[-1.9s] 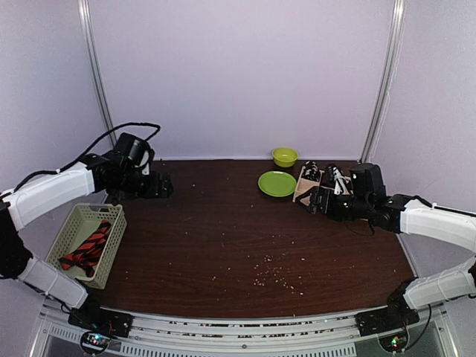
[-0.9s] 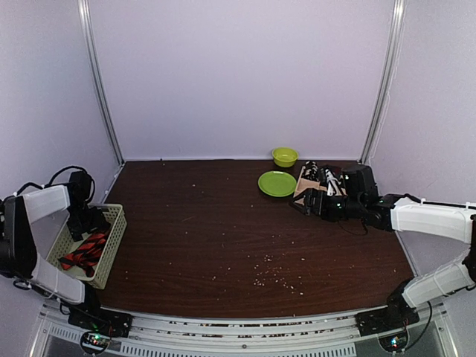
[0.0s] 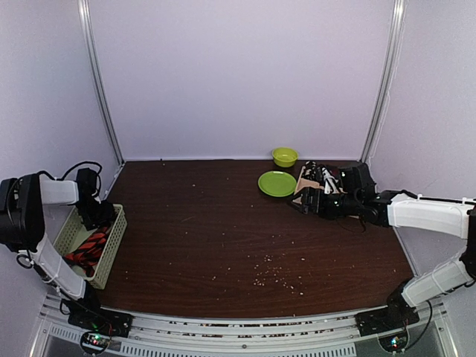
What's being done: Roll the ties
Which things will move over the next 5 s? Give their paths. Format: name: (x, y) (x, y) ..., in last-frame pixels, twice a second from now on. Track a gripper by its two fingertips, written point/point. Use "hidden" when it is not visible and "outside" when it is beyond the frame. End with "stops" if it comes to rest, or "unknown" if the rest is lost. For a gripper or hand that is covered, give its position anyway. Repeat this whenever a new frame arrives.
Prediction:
red and black striped tie: (87, 251) (91, 248) (89, 245) (91, 218) (118, 149) (138, 117) (153, 98) (147, 121) (142, 124) (165, 129) (222, 167)
robot's left gripper: (98, 226)/(115, 219) (104, 225)/(113, 221) (102, 212)/(103, 211) (81, 144)/(82, 143) (105, 31)/(106, 31) outside outside outside outside outside (180, 69)/(180, 69)
robot's right gripper: (287, 201)/(306, 208) (287, 202)/(306, 208) (288, 200)/(307, 206) (289, 197)/(307, 203) (291, 192)/(308, 200) (291, 191)/(309, 199) (261, 199)/(277, 203) (158, 202)/(181, 197) (124, 196)/(150, 192) (168, 206)/(168, 206) (281, 178)/(281, 178)

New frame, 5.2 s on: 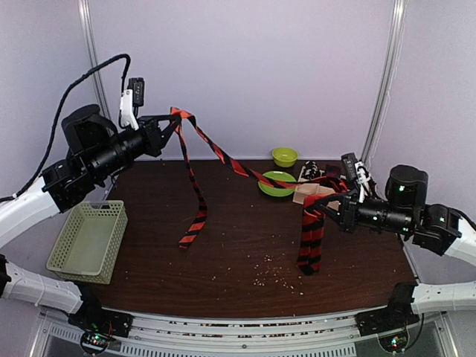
red and black striped tie: (249, 190) (244, 221) (226, 231) (225, 231) (225, 231) (225, 231) (227, 229) (233, 232) (248, 251) (248, 235) (248, 234)
robot's left gripper: (178, 116)/(179, 116) (128, 148)/(130, 148) (133, 180)/(135, 179) (151, 174)/(173, 184) (198, 212)/(207, 230) (212, 226)/(217, 240) (212, 230)/(212, 230) (194, 235)/(194, 235) (200, 249)/(200, 250) (208, 218)/(211, 227) (167, 163)/(187, 181)
robot's right gripper: (314, 204)/(314, 204) (305, 239)/(305, 239) (283, 225)/(299, 215) (309, 253)/(330, 252) (298, 264)/(315, 264) (302, 258)/(310, 257) (308, 259)/(308, 259) (326, 225)/(326, 225) (324, 258)/(324, 258) (338, 246)/(348, 238) (333, 207)/(354, 195)

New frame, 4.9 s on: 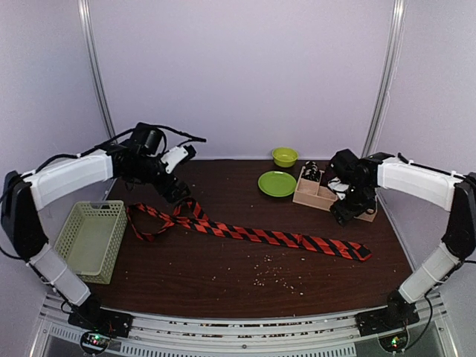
red and black striped tie: (248, 234) (248, 234) (248, 234) (248, 234) (250, 234) (255, 235) (243, 236) (242, 234) (241, 234) (240, 233) (236, 234)
robot's left gripper: (174, 175)/(190, 195) (160, 171)/(181, 188) (162, 217)/(173, 233) (164, 231)/(166, 236) (171, 234)/(171, 235) (174, 220)/(174, 221) (156, 209)/(156, 210) (163, 193)/(163, 194) (160, 193)/(160, 194) (149, 173)/(149, 175) (183, 211)/(183, 212)
robot's right gripper: (338, 222)/(355, 210) (328, 169)/(354, 166) (303, 179)/(322, 177) (299, 183)/(315, 183) (299, 184)/(316, 183) (296, 186)/(311, 186) (283, 195)/(297, 193) (216, 209)/(230, 198) (170, 232)/(182, 221) (200, 207)/(200, 207) (260, 209)/(260, 209)

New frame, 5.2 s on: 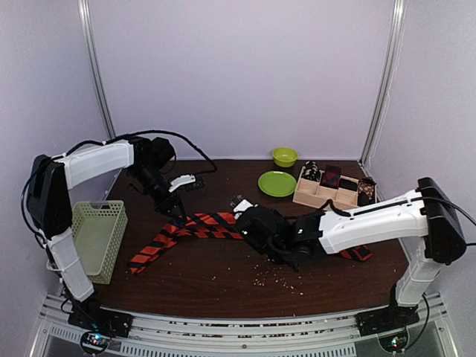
red and black striped tie: (234, 234) (239, 238) (242, 240) (242, 240) (242, 240) (242, 240) (240, 241) (225, 255) stops
robot's left gripper: (184, 220)/(184, 220) (173, 220)/(178, 230) (214, 198)/(215, 218) (266, 235)/(264, 251) (269, 244)/(266, 257) (265, 246)/(263, 262) (256, 243)/(255, 257) (237, 259)/(237, 273) (242, 264)/(240, 277) (248, 274)/(247, 280) (247, 264)/(247, 266)
robot's right gripper: (259, 219)/(259, 219) (240, 254)/(258, 229) (284, 227)/(307, 217) (308, 220)/(324, 224) (306, 226)/(318, 230) (293, 222)/(302, 226) (290, 229)/(299, 232) (280, 247)/(288, 250) (285, 234)/(293, 237) (291, 236)/(298, 239) (293, 240)/(300, 242)

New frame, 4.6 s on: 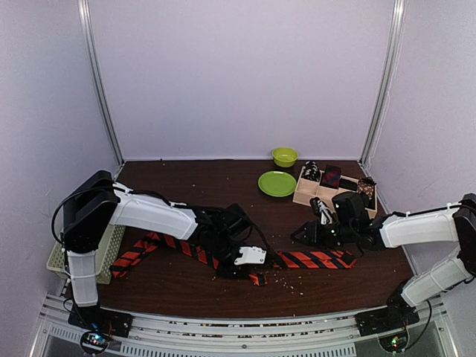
robot's left gripper: (248, 275)/(247, 279) (250, 257)/(250, 259) (248, 260)/(249, 262) (258, 259)/(259, 260) (267, 257)/(268, 258) (275, 257)/(276, 258) (272, 257)/(273, 259) (275, 257)/(276, 258) stops
robot's right gripper: (291, 236)/(298, 239) (293, 239)/(300, 242) (297, 244)/(302, 246) (299, 251)/(305, 253) (298, 251)/(303, 253) (297, 251)/(302, 253) (298, 252)/(302, 254) (299, 253)/(302, 255) (298, 243)/(301, 245) (293, 255)/(296, 258) (290, 256)/(291, 256)

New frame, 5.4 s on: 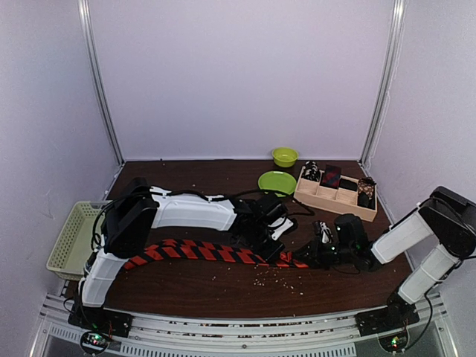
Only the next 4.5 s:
robot's left gripper: (276, 258)/(277, 259) (274, 256)/(280, 261) (264, 243)/(271, 262) (246, 241)/(249, 260) (242, 249)/(243, 266) (223, 250)/(227, 264) (223, 249)/(226, 263) (222, 249)/(226, 262) (197, 188)/(216, 210) (192, 200)/(211, 220)
robot's right gripper: (292, 255)/(293, 256) (293, 256)/(293, 256) (294, 256)/(294, 256) (301, 255)/(301, 255) (302, 258)/(302, 258) (302, 257)/(302, 257) (312, 253)/(312, 253) (335, 257)/(335, 257) (335, 257)/(337, 258) (325, 240)/(337, 251)

